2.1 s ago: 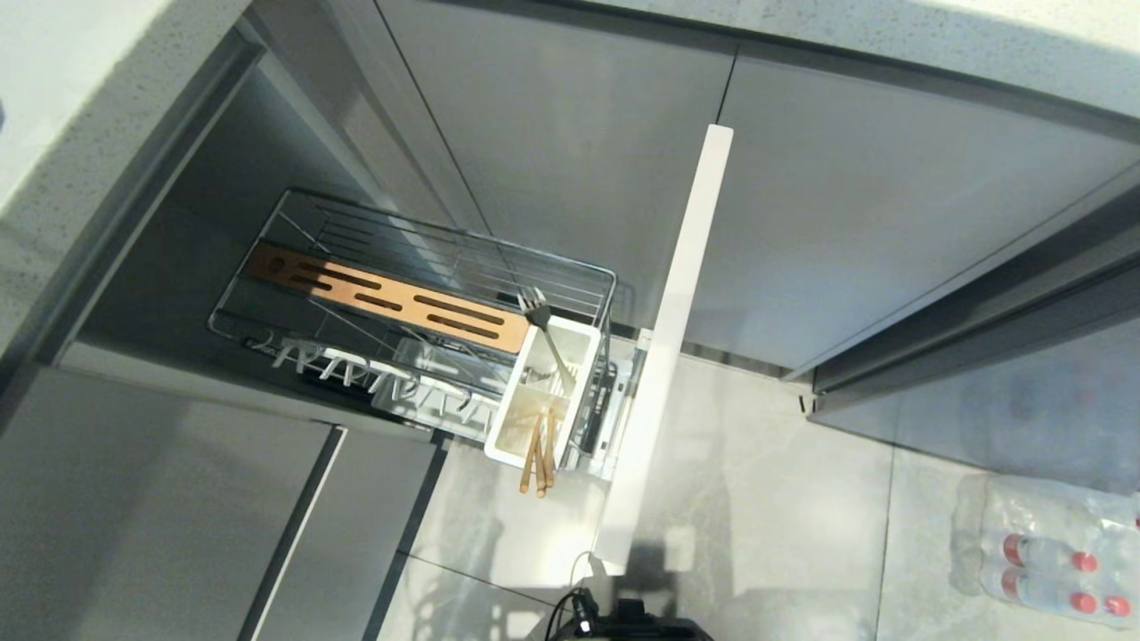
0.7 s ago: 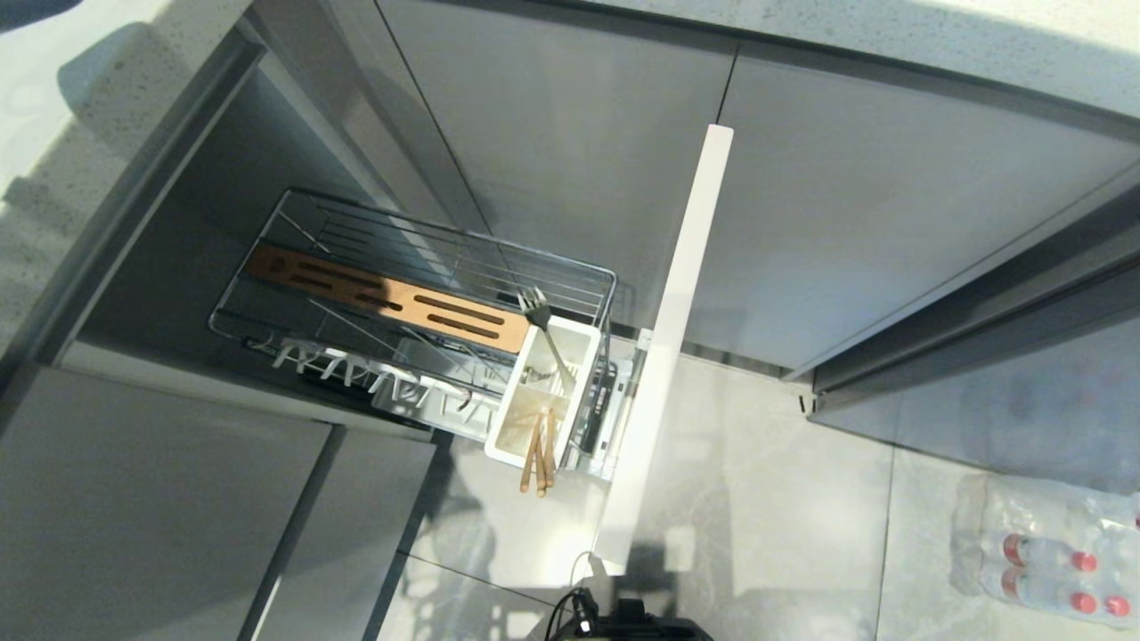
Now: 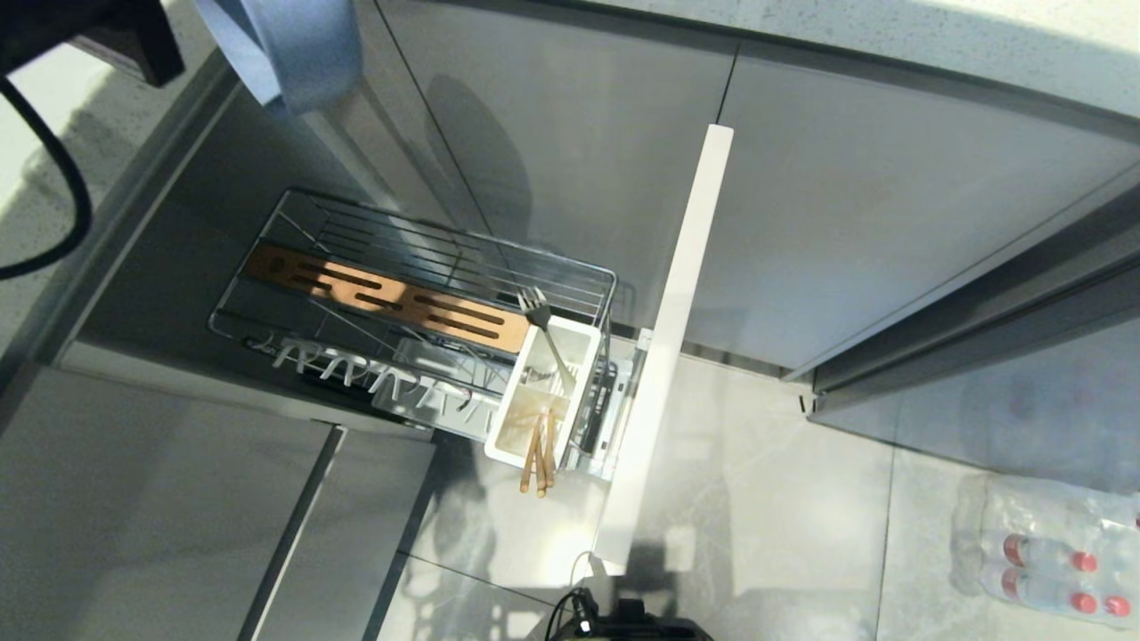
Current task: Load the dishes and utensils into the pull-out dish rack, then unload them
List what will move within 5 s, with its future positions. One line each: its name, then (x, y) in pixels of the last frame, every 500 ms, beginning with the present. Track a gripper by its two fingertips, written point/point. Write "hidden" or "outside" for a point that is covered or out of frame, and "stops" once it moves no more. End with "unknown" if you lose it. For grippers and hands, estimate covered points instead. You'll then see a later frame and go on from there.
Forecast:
blue bowl: (280, 34) (375, 114) (457, 187) (455, 211) (461, 231) (463, 235) (468, 241) (476, 251) (483, 260) stops
robot's left gripper: outside (379, 9)/(379, 4) (456, 114)/(457, 110) (448, 142)/(449, 139) (464, 179)/(464, 177) (453, 182)/(453, 180) (455, 193)/(454, 190) (465, 213)/(465, 210) (476, 219)/(476, 217) (475, 219)/(476, 216) (474, 238)/(476, 187)

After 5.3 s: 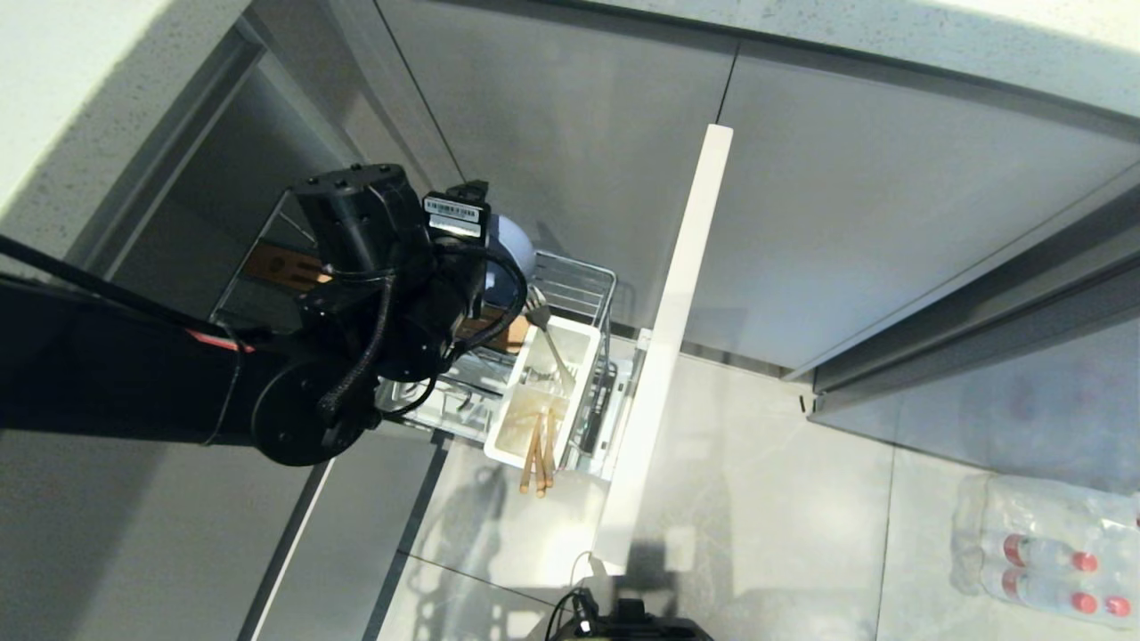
robot's left gripper: (478, 255)/(485, 183) (471, 235)/(480, 131) (467, 84)/(468, 70) (408, 15)/(409, 12) outside outside stops

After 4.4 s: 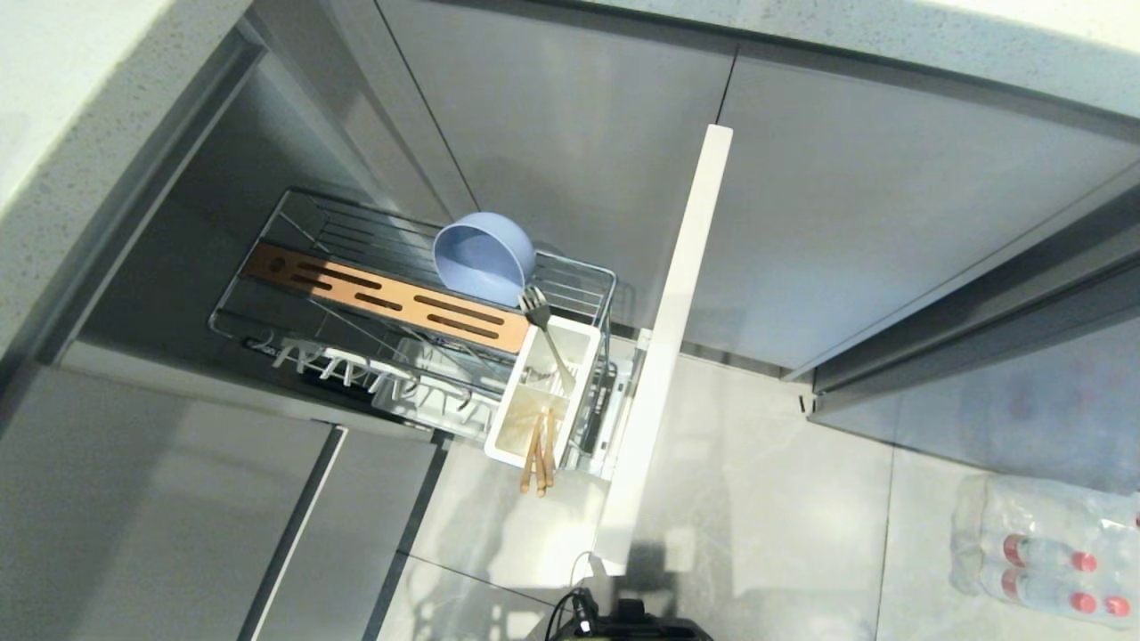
robot's left gripper: outside outside outside outside outside outside outside outside outside outside (188, 313)/(188, 300)

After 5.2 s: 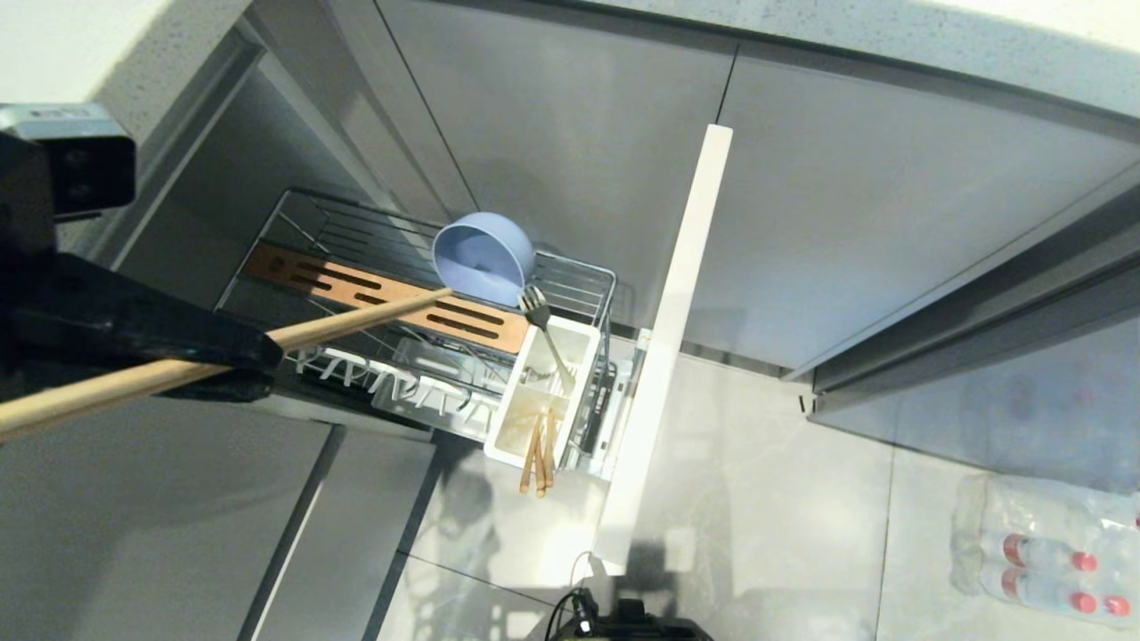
pair of wooden chopsticks: (196, 365) (254, 479) (358, 472) (407, 468) (422, 464) (442, 456) (464, 451) (492, 458) (510, 471) stops
robot's left gripper: (266, 372)/(270, 360) (388, 467)/(398, 461) (452, 463)/(462, 457) (462, 468)/(472, 463) (463, 467)/(473, 463) (469, 471)/(479, 466) (498, 452)/(506, 447) (515, 464)/(524, 459) (522, 474)/(530, 470) (524, 475)/(532, 471) (505, 483)/(548, 460)

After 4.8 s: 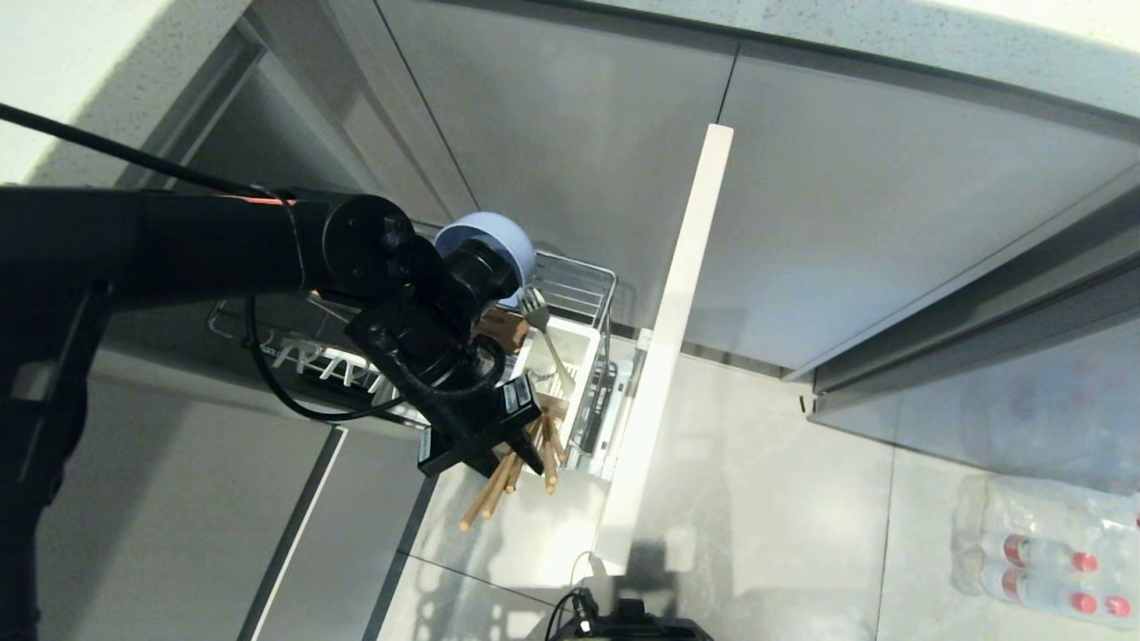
pair of wooden chopsticks: (504, 475) (506, 467) (508, 458) stops
robot's left gripper: (516, 480)/(537, 469) (492, 482)/(557, 445) (468, 464)/(553, 412) (449, 436)/(529, 381) (455, 383)/(457, 382) (337, 300)/(339, 297) outside outside stops

